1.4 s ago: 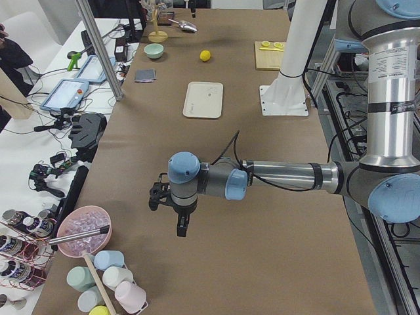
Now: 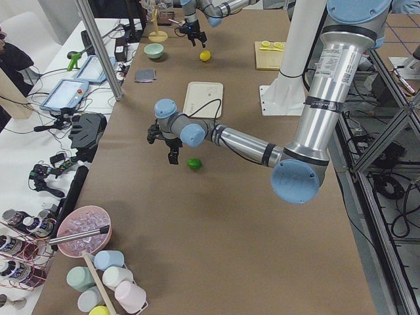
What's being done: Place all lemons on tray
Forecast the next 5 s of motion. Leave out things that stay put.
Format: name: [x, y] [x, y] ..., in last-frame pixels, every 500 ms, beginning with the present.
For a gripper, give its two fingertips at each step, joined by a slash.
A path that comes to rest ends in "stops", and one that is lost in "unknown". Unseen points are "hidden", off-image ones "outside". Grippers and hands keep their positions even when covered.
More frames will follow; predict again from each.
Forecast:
yellow lemon: [205, 56] [205, 56] [205, 56] [205, 56] [205, 56] [204, 55] [201, 56] [198, 59] [203, 66] [204, 72] [205, 78]
green lime: [194, 163] [195, 163] [195, 163] [196, 163] [195, 163] [194, 162] [186, 151] [178, 136] [188, 107] [192, 106] [197, 106]
left gripper: [173, 164]/[175, 156] [179, 165]/[180, 157] [184, 167]/[185, 158] [188, 169]/[189, 160] [191, 172]/[193, 162] [194, 167]/[194, 159] [187, 156]/[188, 149] [179, 141]/[181, 134] [188, 112]/[190, 105] [192, 111]/[194, 104] [197, 109]/[198, 103]
right gripper: [194, 46]/[204, 47] [197, 49]/[206, 50] [199, 52]/[209, 53] [200, 54]/[210, 54] [201, 54]/[210, 55] [200, 53]/[208, 55] [200, 56]/[203, 55] [200, 60]/[198, 56] [204, 68]/[203, 64] [205, 74]/[203, 69] [205, 80]/[204, 75]

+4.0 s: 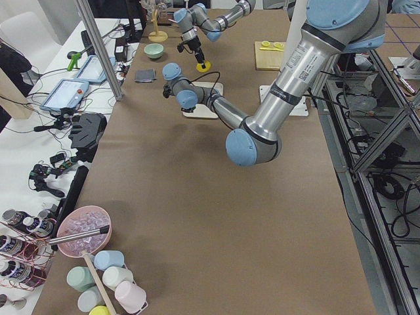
yellow lemon: [203, 66] [204, 72] [205, 78] [205, 81] stops
green lime: [188, 107] [192, 106] [197, 106] stops
left gripper: [188, 112]/[190, 105] [192, 111]/[194, 104] [197, 109]/[198, 103] [190, 115]/[191, 108] [173, 126]/[174, 120] [164, 146]/[166, 141] [174, 187]/[175, 182] [183, 228]/[185, 223] [186, 241]/[187, 236] stops
right gripper: [204, 68]/[203, 64] [205, 74]/[203, 69] [205, 80]/[204, 75] [204, 81]/[203, 77] [200, 79]/[200, 74] [198, 72]/[198, 68] [198, 55]/[198, 52] [197, 38]/[198, 36] [195, 22]/[196, 21] outside outside

